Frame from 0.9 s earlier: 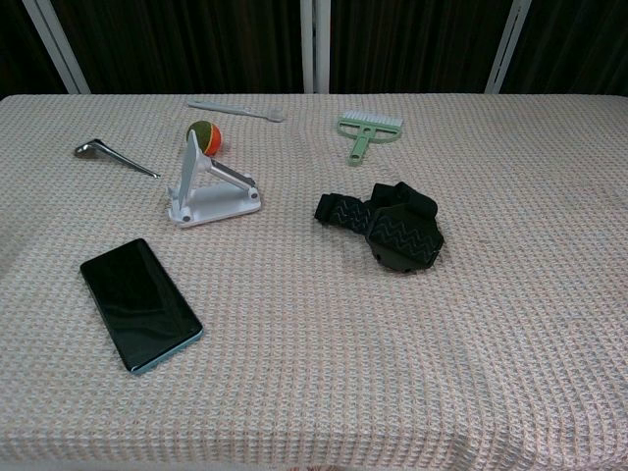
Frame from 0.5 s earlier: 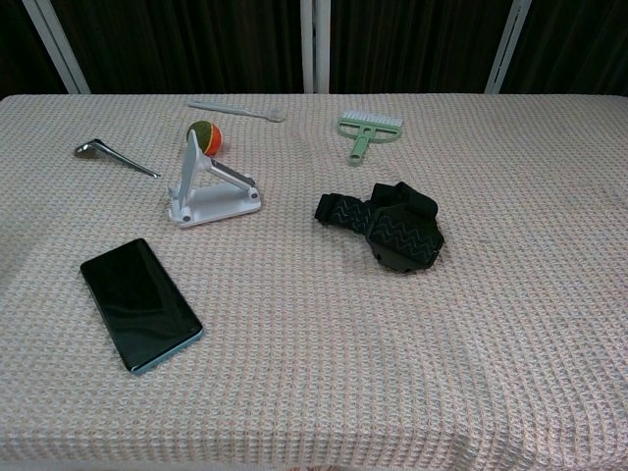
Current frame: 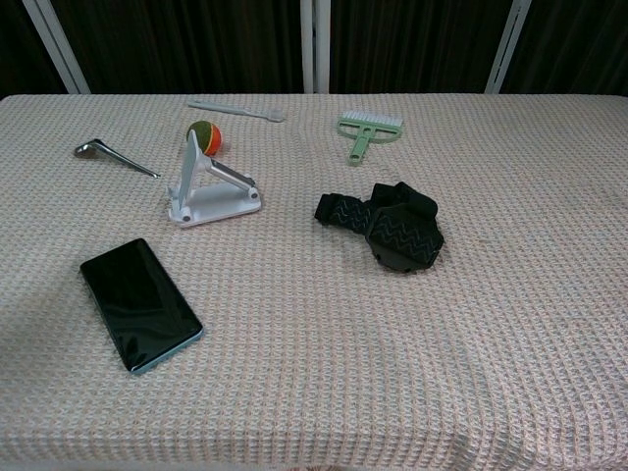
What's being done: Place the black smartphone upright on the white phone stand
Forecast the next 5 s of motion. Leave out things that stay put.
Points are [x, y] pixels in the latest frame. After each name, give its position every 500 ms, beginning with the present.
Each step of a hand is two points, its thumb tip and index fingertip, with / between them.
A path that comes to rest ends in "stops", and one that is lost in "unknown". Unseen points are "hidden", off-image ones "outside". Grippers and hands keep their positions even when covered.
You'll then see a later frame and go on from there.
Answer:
black smartphone: [140, 304] [140, 304] [140, 304] [140, 304] [140, 305] [138, 307] [136, 305] [135, 284] [122, 229] [111, 166] [143, 145]
left robot hand: outside [27, 350]/[153, 243] [84, 352]/[200, 259] [100, 350]/[209, 269] [97, 354]/[201, 276] [103, 355]/[189, 293] [109, 352]/[182, 299] [116, 334]/[183, 274] [114, 272]/[157, 207] [115, 188]/[130, 134] [151, 144]/[149, 104]

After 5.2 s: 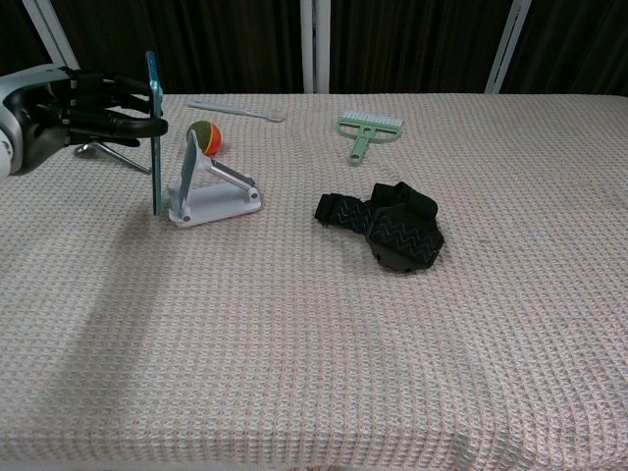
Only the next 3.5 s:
black smartphone: [155, 137] [181, 138] [184, 140] [185, 147] [187, 148] stops
left robot hand: [166, 127]/[157, 92] [191, 124]/[181, 92] [197, 126]/[185, 96] [198, 134]/[188, 103] [198, 140]/[186, 100] [188, 140]/[174, 93] [179, 137]/[171, 94] outside

